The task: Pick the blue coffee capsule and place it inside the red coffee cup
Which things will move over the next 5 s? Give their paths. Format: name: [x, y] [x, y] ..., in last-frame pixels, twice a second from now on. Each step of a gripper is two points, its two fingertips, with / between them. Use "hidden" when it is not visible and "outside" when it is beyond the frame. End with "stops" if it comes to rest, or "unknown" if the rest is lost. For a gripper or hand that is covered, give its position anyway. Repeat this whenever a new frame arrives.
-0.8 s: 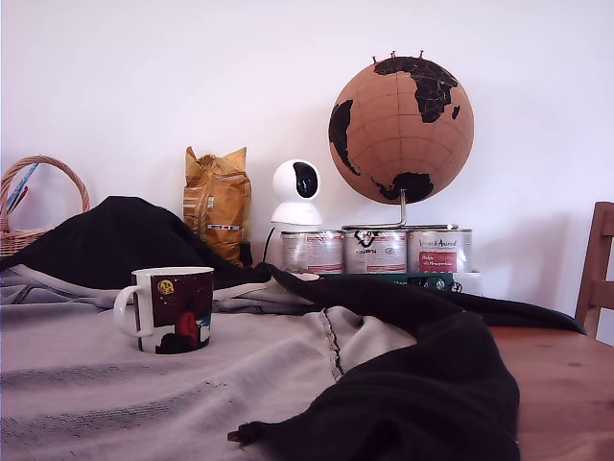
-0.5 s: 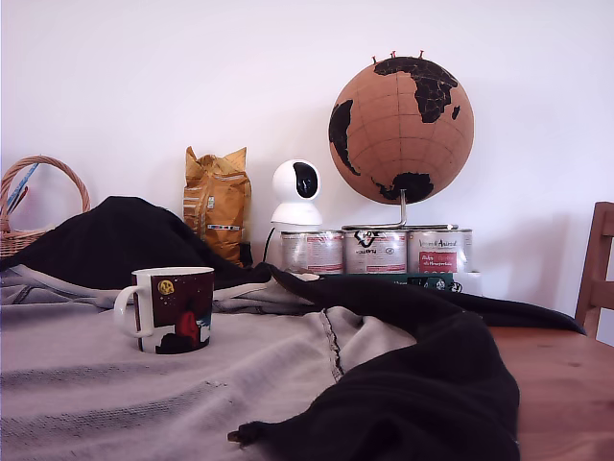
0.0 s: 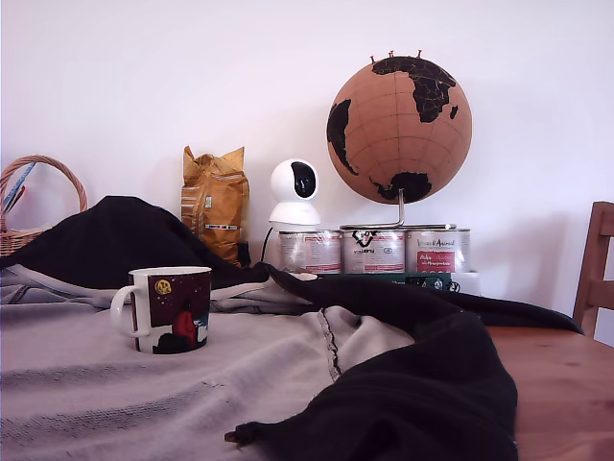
blue coffee capsule: hidden hidden hidden hidden hidden hidden hidden [12, 187] [64, 193] [138, 217] [170, 244]
gripper: outside outside outside outside outside outside outside outside [76, 160]/[96, 149] [164, 213]/[182, 203] [174, 242]/[194, 232]

